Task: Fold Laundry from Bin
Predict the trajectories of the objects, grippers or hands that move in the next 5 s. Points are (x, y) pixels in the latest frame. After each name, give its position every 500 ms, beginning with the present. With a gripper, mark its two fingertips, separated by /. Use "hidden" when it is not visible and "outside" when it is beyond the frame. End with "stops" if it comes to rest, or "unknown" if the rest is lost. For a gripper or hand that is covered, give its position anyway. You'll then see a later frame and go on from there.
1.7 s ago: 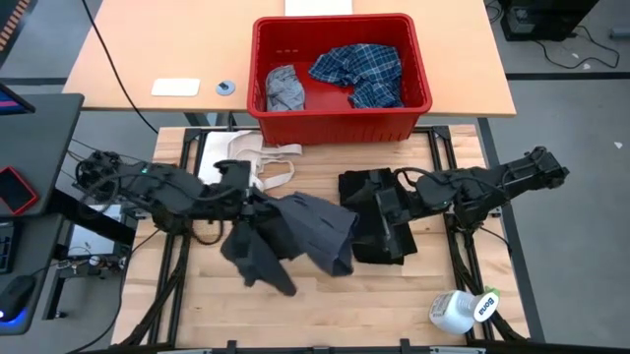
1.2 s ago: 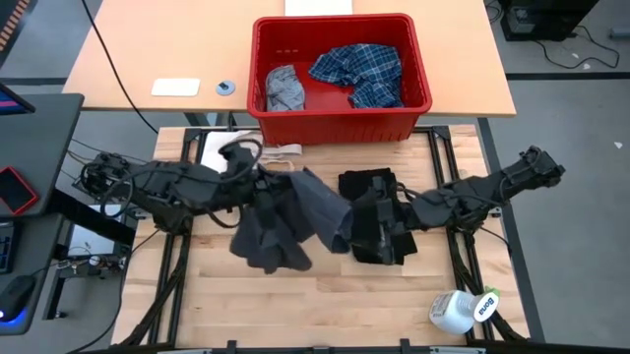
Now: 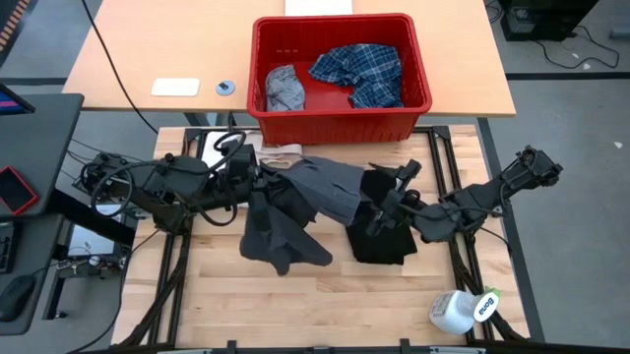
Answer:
dark gray shorts: (298, 209) (298, 220) (297, 231) (308, 236) (320, 240) (333, 246) (350, 233) (363, 248) (376, 248) (388, 248) (406, 256)
robot's left gripper: (301, 173)/(302, 175) (303, 191)/(303, 193) (301, 208)/(301, 210) (311, 217)/(311, 219) (309, 221)/(310, 223) (309, 216)/(310, 224) (314, 207)/(315, 219) (326, 196)/(330, 222) (347, 185)/(344, 211) (360, 206)/(356, 228) (380, 231)/(370, 248)
robot's right gripper: (354, 189)/(370, 163) (349, 192)/(364, 165) (345, 201)/(355, 174) (344, 199)/(345, 194) (363, 228)/(362, 226) (382, 250)/(381, 248) (381, 237)/(380, 237) (396, 253)/(395, 253) (427, 254)/(424, 254) (433, 247)/(430, 247) (446, 255)/(442, 256)

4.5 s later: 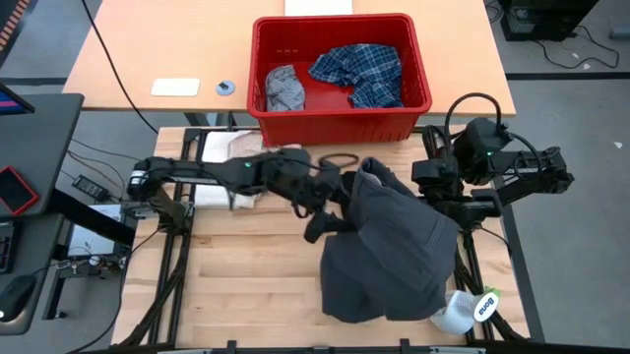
dark gray shorts: (388, 248) (406, 256) (399, 246) (356, 228) (330, 165) (333, 182) (324, 212) (315, 242) (310, 246) (294, 224) (294, 226)
robot's left gripper: (360, 206)/(356, 228) (380, 231)/(370, 248) (357, 241)/(356, 243) (319, 227)/(319, 228) (311, 156)/(311, 157) (302, 185)/(302, 186) (298, 247)/(298, 249) (288, 273)/(289, 282) (263, 283)/(268, 294) (266, 282)/(271, 293) (279, 279)/(283, 290)
robot's right gripper: (433, 247)/(430, 247) (446, 255)/(442, 256) (455, 258)/(451, 259) (401, 230)/(399, 230) (361, 158)/(360, 157) (354, 190)/(353, 189) (356, 232)/(355, 231) (351, 252)/(350, 251) (339, 261)/(338, 260) (315, 226)/(315, 224) (315, 226)/(315, 225)

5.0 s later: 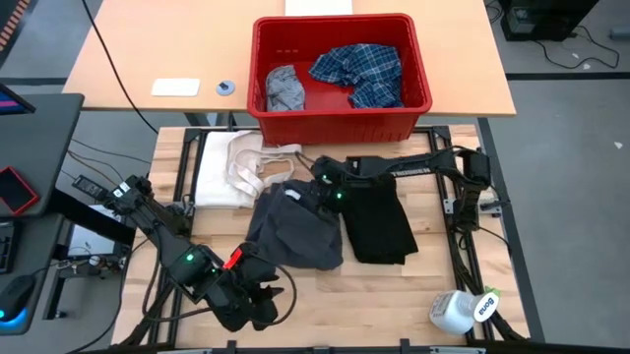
dark gray shorts: (294, 226) (296, 222) (297, 218) (297, 218) (297, 218) (297, 218) (298, 214) (301, 208) (302, 204) stops
robot's left gripper: (279, 279)/(283, 290) (286, 265)/(291, 276) (290, 259)/(295, 269) (280, 246)/(285, 256) (289, 255)/(293, 266) (285, 263)/(289, 274) (285, 266)/(289, 277) (284, 268)/(288, 278) (293, 245)/(297, 256) (303, 223)/(309, 244) (296, 213)/(299, 234)
robot's right gripper: (315, 226)/(315, 225) (317, 208)/(318, 204) (327, 183)/(335, 178) (338, 199)/(341, 187) (341, 204)/(342, 193) (338, 203)/(338, 196) (326, 182)/(326, 181) (329, 167)/(329, 165) (335, 149)/(342, 139) (368, 158)/(374, 148) (373, 190)/(378, 180)

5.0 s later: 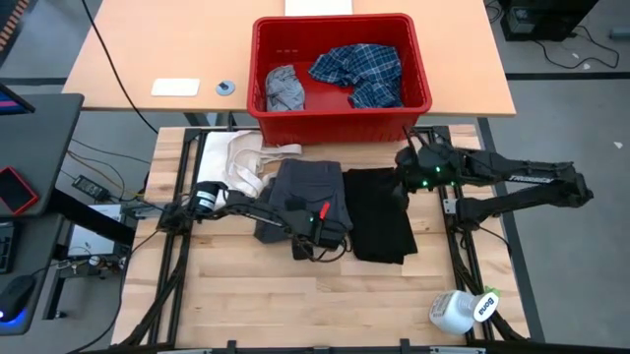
dark gray shorts: (302, 203) (303, 203) (303, 203) (302, 207) (304, 210) (315, 211) (337, 210) (353, 209) (373, 210) (379, 210) (385, 210)
folded black garment: (379, 215) (379, 215) (379, 215) (379, 215) (379, 215) (379, 215) (379, 215) (383, 215) (393, 214) (396, 214) (399, 214)
robot's left gripper: (296, 213)/(299, 234) (295, 216)/(295, 217) (293, 209)/(293, 210) (296, 209)/(296, 210) (303, 218)/(304, 220) (321, 215)/(322, 216) (349, 199)/(350, 200) (362, 198)/(363, 200) (381, 200)/(381, 201) (386, 203)/(387, 204) (388, 203)/(391, 209)
robot's right gripper: (373, 190)/(378, 180) (367, 211)/(370, 200) (352, 250)/(350, 239) (321, 254)/(322, 245) (315, 211)/(322, 206) (316, 209)/(320, 202) (342, 200)/(347, 194) (359, 205)/(366, 202) (392, 215)/(399, 212) (417, 209)/(426, 205) (411, 209)/(420, 205)

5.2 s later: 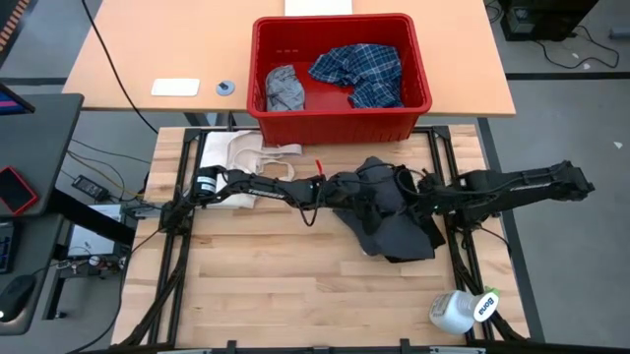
dark gray shorts: (387, 210) (392, 208) (397, 206) (398, 204) (392, 202) (386, 200) (387, 202) (387, 203) (387, 203) (388, 204) (392, 206)
robot's left gripper: (390, 198)/(395, 211) (395, 195)/(401, 209) (396, 191)/(403, 203) (398, 192)/(403, 204) (412, 189)/(416, 206) (392, 201)/(401, 216) (398, 202)/(406, 216) (391, 195)/(400, 212) (361, 188)/(368, 209) (380, 200)/(388, 218) (388, 219)/(396, 237)
robot's right gripper: (414, 209)/(422, 205) (427, 199)/(436, 196) (427, 198)/(435, 195) (410, 209)/(417, 206) (373, 196)/(375, 193) (386, 208)/(392, 206) (393, 216)/(399, 214) (410, 224)/(417, 222) (411, 220)/(418, 217) (414, 226)/(421, 224) (409, 240)/(414, 235)

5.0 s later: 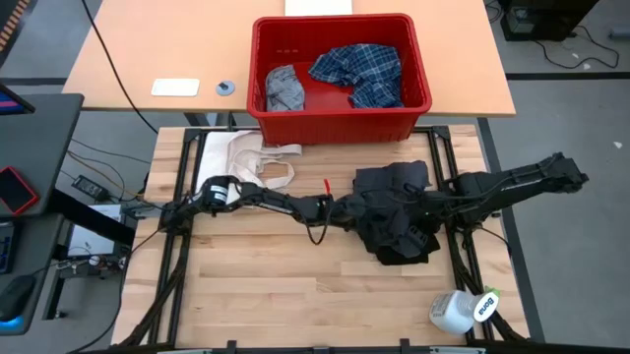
dark gray shorts: (392, 206) (393, 206) (395, 214) (391, 227) (388, 239) (387, 242) (388, 239) (389, 236) stops
folded black garment: (398, 217) (398, 217) (396, 226) (393, 236) (391, 245) (391, 247) (391, 244) stops
robot's left gripper: (388, 219)/(396, 237) (390, 217)/(399, 235) (397, 217)/(403, 236) (396, 218)/(399, 239) (394, 244)/(395, 264) (378, 226)/(384, 247) (364, 226)/(371, 244) (366, 218)/(371, 238) (365, 210)/(370, 230) (366, 203)/(372, 224) (340, 159)/(351, 181)
robot's right gripper: (409, 240)/(414, 235) (413, 234)/(419, 229) (390, 237)/(394, 232) (380, 234)/(383, 228) (423, 269)/(426, 265) (412, 239)/(414, 232) (410, 253)/(414, 246) (403, 253)/(405, 245) (401, 261)/(405, 254) (402, 237)/(405, 229) (390, 190)/(393, 183)

